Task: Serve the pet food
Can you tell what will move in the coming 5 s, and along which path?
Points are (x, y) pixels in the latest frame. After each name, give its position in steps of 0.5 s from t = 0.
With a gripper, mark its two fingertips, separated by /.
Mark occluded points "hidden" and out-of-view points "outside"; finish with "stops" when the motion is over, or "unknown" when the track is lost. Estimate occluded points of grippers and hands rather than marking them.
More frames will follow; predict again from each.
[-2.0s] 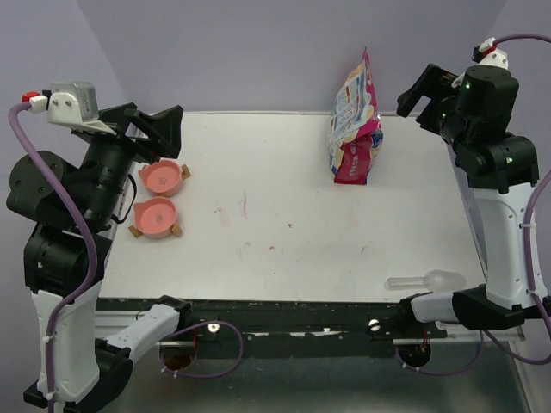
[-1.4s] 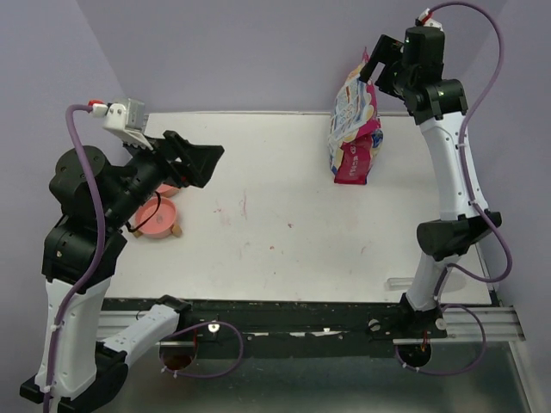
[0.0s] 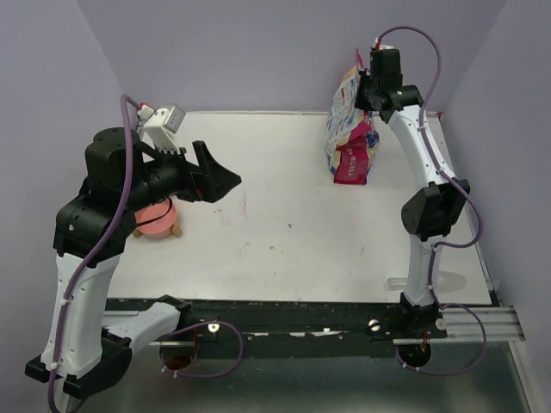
colorful pet food bag: (351, 128) (326, 158) (287, 197) (286, 201) stops
robot's left gripper: (215, 173)/(240, 177) (216, 173)/(241, 174) (231, 188)/(249, 180) (255, 193)/(269, 169) (272, 183)/(284, 161) (277, 178)/(279, 175) (283, 173)/(283, 173) (276, 170)/(286, 160) (276, 174)/(280, 171) (282, 178)/(285, 175) (285, 178)/(289, 174)
robot's right gripper: (357, 103)/(357, 103) (314, 142)/(314, 142) (279, 188)/(279, 188) (278, 191)/(278, 191) (280, 192)/(280, 192) (274, 184)/(285, 179) (289, 179)/(298, 176) (291, 193)/(291, 193) stops

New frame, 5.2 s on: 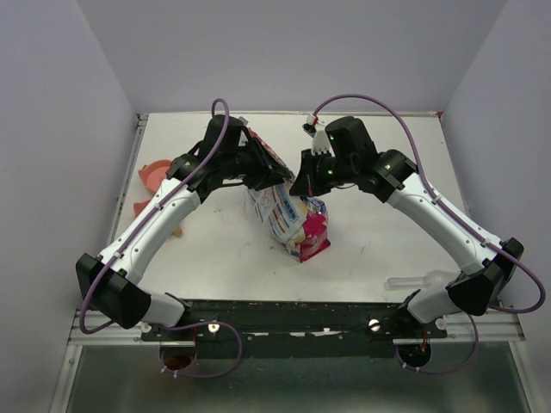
robot's left gripper: (284, 179)/(289, 174) (289, 171)/(289, 171) (285, 175)/(285, 175) (284, 176)/(284, 176) (283, 178)/(283, 178) (281, 183)/(281, 183) (277, 186)/(277, 186) (282, 182)/(282, 182) stops
robot's right gripper: (290, 192)/(290, 192) (289, 190)/(293, 189) (288, 165)/(295, 164) (286, 176)/(289, 174) (288, 177)/(288, 177) (297, 176)/(297, 176) (296, 174)/(296, 174) (282, 178)/(285, 176) (274, 165)/(279, 163) (272, 158)/(277, 156) (274, 158)/(277, 157)

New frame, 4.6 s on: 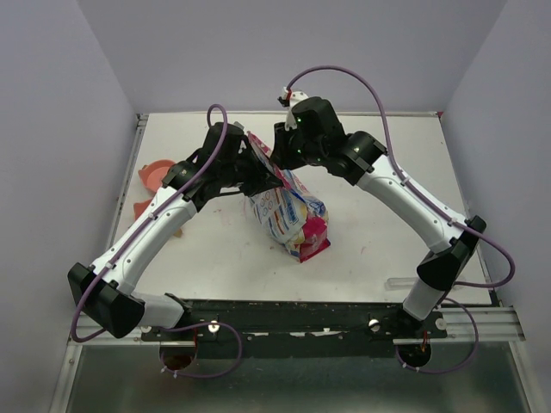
robot's left gripper: (281, 183)/(281, 183) (282, 183)/(282, 183) (280, 183)/(280, 183) (248, 181)/(261, 166) (255, 176)/(264, 165) (259, 176)/(268, 166) (270, 170)/(270, 170) (259, 176)/(259, 176) (262, 178)/(262, 178) (261, 180)/(261, 180) (258, 186)/(271, 179)
robot's right gripper: (272, 158)/(277, 156) (275, 158)/(277, 157) (274, 162)/(274, 162) (266, 169)/(266, 169) (266, 168)/(266, 168) (269, 168)/(269, 168) (273, 167)/(273, 167) (302, 152)/(302, 152) (292, 168)/(297, 167) (300, 187)/(300, 187) (293, 183)/(293, 183)

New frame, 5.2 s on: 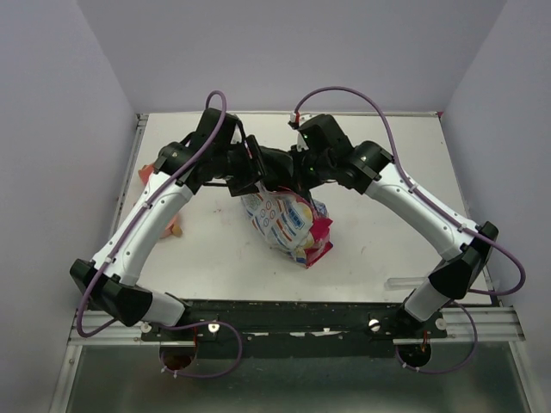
colorful pet food bag: (287, 208) (288, 206) (292, 196) (287, 176) stops
clear plastic scoop: (430, 281) (430, 281) (430, 281) (430, 281) (430, 281) (430, 281) (430, 281) (430, 281) (430, 281) (430, 281) (425, 261)
robot's left gripper: (260, 189)/(278, 179) (274, 184)/(274, 184) (262, 170)/(262, 170) (258, 152)/(258, 152) (247, 139)/(260, 130) (231, 158)/(253, 147) (229, 177)/(254, 171) (212, 193)/(238, 192) (210, 190)/(236, 190) (209, 186)/(236, 184) (210, 181)/(238, 179)
robot's right gripper: (293, 181)/(293, 181) (304, 171)/(304, 171) (323, 153)/(323, 153) (318, 139)/(318, 139) (311, 138)/(312, 138) (296, 128)/(321, 126) (367, 100)/(397, 113) (414, 220)/(429, 244) (417, 260)/(425, 286) (409, 278)/(418, 300) (402, 273)/(404, 282)

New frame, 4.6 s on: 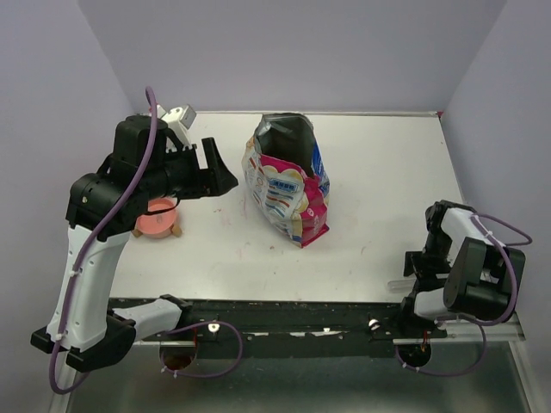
clear plastic scoop: (430, 281) (424, 256) (413, 218) (372, 107) (336, 95) (329, 100) (323, 102) (307, 109) (286, 115) (278, 112) (288, 116)
robot's left gripper: (209, 183)/(237, 182) (209, 180)/(237, 178) (209, 180)/(237, 177) (242, 171)/(259, 165) (270, 153)/(279, 144) (292, 159)/(302, 153) (300, 155)/(305, 152) (291, 160)/(295, 159) (266, 163)/(272, 163) (256, 159)/(263, 161) (265, 159)/(273, 162)
robot's right gripper: (408, 278)/(415, 296) (401, 271)/(402, 275) (387, 235)/(387, 235) (343, 118)/(343, 118) (307, 127)/(307, 127) (300, 139)/(300, 139) (297, 141)/(297, 141) (296, 129)/(296, 135) (289, 123)/(303, 140) (292, 106)/(311, 118) (291, 112)/(300, 117)

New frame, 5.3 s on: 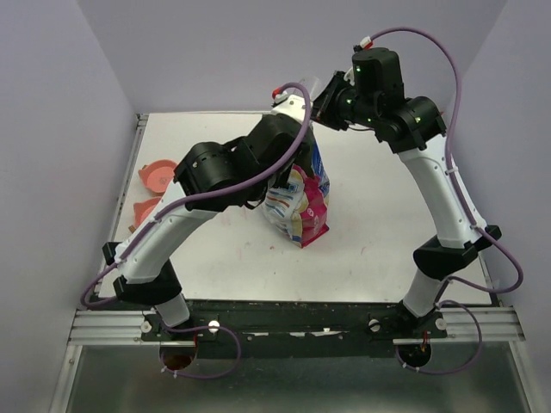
clear plastic scoop: (300, 112) (290, 121) (286, 127) (287, 130) (288, 131) (287, 131) (288, 133) (290, 133) (290, 131) (241, 150) (229, 187)
robot's left gripper: (276, 160)/(284, 163) (255, 174)/(278, 176) (265, 181)/(278, 175) (276, 168)/(280, 166) (277, 167)/(282, 164) (275, 162)/(283, 158) (278, 166)/(287, 160) (283, 165)/(289, 161) (285, 164)/(289, 162) (245, 175)/(249, 173) (232, 210)/(236, 207)
robot's right gripper: (302, 114)/(302, 114) (290, 124)/(290, 124) (284, 131)/(284, 131) (286, 135)/(286, 135) (287, 136)/(287, 136) (286, 137)/(286, 137) (287, 138)/(287, 138) (290, 137)/(290, 137) (290, 136)/(290, 136) (291, 130)/(318, 132) (304, 139)/(334, 134)

